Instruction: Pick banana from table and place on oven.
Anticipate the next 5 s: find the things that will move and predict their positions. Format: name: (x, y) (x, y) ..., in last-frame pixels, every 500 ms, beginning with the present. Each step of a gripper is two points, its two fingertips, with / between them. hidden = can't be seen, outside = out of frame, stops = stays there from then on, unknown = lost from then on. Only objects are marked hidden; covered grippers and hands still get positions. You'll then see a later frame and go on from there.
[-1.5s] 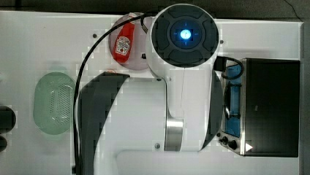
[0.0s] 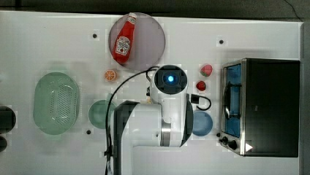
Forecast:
peeled yellow banana: (152, 108) (152, 108) hidden hidden hidden hidden (187, 95) (232, 93) hidden hidden hidden
gripper: (170, 116)/(156, 98) (165, 106)/(152, 89) (157, 112)/(146, 96) (153, 112)/(146, 103) (153, 105)/(149, 99) (158, 97)/(153, 90) (191, 80)/(185, 68) (252, 101)/(248, 91) (291, 122)/(284, 113) (285, 119)/(268, 104) (292, 116)/(266, 98)

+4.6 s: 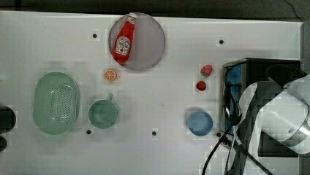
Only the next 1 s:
gripper: (285, 114)/(264, 97) (288, 122)/(261, 102) (233, 97)/(207, 70)

